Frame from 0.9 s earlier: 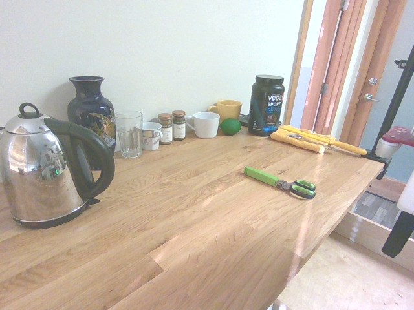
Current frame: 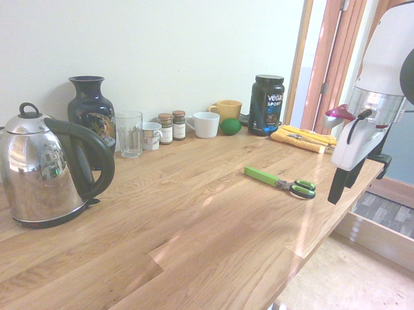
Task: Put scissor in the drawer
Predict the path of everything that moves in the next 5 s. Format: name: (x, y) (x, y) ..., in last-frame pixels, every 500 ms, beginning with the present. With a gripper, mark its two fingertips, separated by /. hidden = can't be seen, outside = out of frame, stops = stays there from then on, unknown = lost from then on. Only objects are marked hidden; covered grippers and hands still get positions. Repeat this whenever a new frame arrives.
green and black scissors: (281, 183) (281, 183) (281, 183) (281, 183) (281, 183) (282, 184) (282, 184) (284, 185) (286, 185) (290, 183) (297, 175)
white gripper with black fingers: (332, 203)/(348, 187) (306, 189)/(323, 173) (289, 188)/(303, 174) (278, 191)/(291, 177) (275, 196)/(288, 182) (276, 195)/(289, 182) (276, 196)/(289, 184) (279, 193)/(286, 186) (281, 191)/(285, 187) (283, 189)/(287, 185) (288, 180)/(292, 176)

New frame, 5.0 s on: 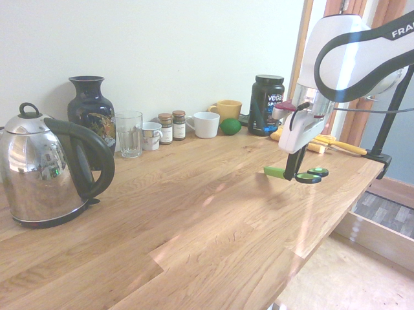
green and black scissors: (297, 175) (305, 167) (331, 165) (365, 187) (384, 216) (391, 241) (398, 265) (402, 285) (396, 301) (387, 305) (381, 303)
white gripper with black fingers: (288, 180)/(292, 176) (295, 171)/(299, 168) (321, 170)/(325, 166) (356, 194)/(360, 189) (381, 224)/(385, 219) (389, 249)/(393, 243) (397, 273)/(401, 267) (400, 293)/(404, 286) (393, 308)/(397, 303) (384, 309)/(389, 309) (378, 309)/(383, 307)

